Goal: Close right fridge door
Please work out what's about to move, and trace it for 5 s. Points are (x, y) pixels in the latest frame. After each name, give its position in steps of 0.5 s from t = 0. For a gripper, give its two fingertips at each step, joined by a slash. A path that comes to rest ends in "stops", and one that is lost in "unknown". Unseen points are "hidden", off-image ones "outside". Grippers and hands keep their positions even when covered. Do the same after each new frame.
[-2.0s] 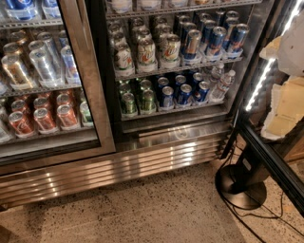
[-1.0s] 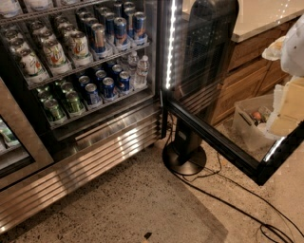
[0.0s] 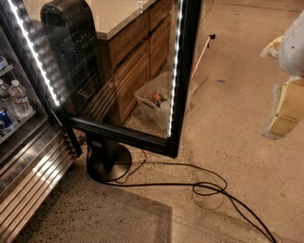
robot gripper: (266, 135)/(262, 55) (266, 135)/(262, 55) (270, 125)/(266, 43) (277, 99)/(273, 16) (273, 86)/(273, 11) (264, 80)/(270, 16) (256, 73)/(268, 21) (241, 69)/(263, 23) (228, 63)/(260, 18) (221, 67)/(260, 21) (215, 72)/(260, 24)

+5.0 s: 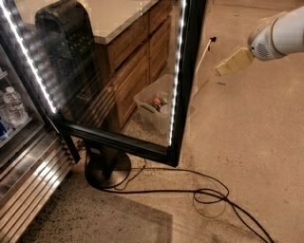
robot gripper: (215, 72)/(260, 24) (218, 66)/(269, 16) (219, 46)/(270, 4) (221, 37)/(257, 8) (223, 28)/(243, 12) (222, 26)/(231, 19) (215, 37)/(220, 32) (208, 46)/(214, 40) (206, 46)/(212, 41) (200, 52)/(206, 47) (195, 58)/(199, 52)

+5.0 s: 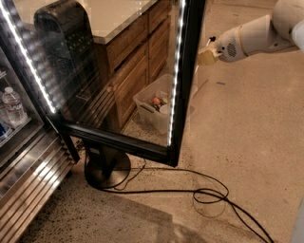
glass fridge door with steel frame: (109, 70) (109, 72) (109, 74) (109, 73) (108, 75) (106, 77) (106, 77) (105, 78) (101, 81) (99, 82) (98, 83)
robot gripper: (195, 58)/(199, 52) (192, 64)/(197, 57) (189, 69)/(194, 63) (184, 78)/(188, 72) (178, 85)/(182, 79) (174, 89)/(177, 83) (164, 95)/(165, 90) (149, 105)/(149, 100) (142, 107)/(142, 102) (138, 109)/(138, 104) (132, 116)/(131, 111)

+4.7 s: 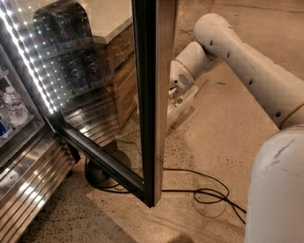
glass fridge door with steel frame: (98, 83) (95, 84) (82, 89) (71, 93) (59, 105) (49, 115) (52, 110) (55, 105) (40, 116) (52, 102) (55, 97)
robot gripper: (137, 110)/(137, 105) (127, 118)/(126, 113) (117, 122)/(116, 117) (105, 126)/(104, 121) (86, 129)/(84, 124) (73, 129)/(71, 124) (73, 128)/(71, 123) (73, 126)/(71, 121) (68, 127)/(66, 122) stops

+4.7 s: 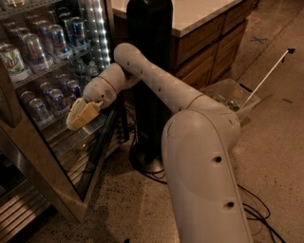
glass fridge door with steel frame: (56, 97) (55, 97) (56, 97) (62, 94) (78, 83) (82, 83) (86, 84) (87, 87) (85, 90) (83, 93) (83, 93)
robot gripper: (69, 128)/(67, 123) (69, 127)/(67, 122) (70, 126)/(68, 121) (78, 128)/(76, 124) (79, 129)/(78, 124) (77, 128)/(75, 124) (77, 129)/(75, 125) (77, 131)/(76, 126) (77, 131)/(76, 126) (77, 131)/(75, 127) (75, 132)/(73, 128)

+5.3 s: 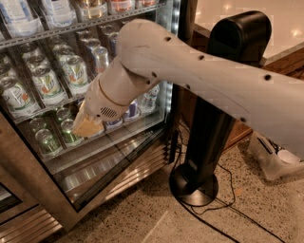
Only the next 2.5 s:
glass fridge door with steel frame: (83, 94) (84, 96) (85, 99) (107, 99) (131, 97) (136, 103)
robot gripper: (74, 133)/(72, 129) (59, 156)/(58, 151) (45, 178)/(44, 173) (43, 178)/(42, 172) (39, 178)/(38, 172) (42, 181)/(40, 176)

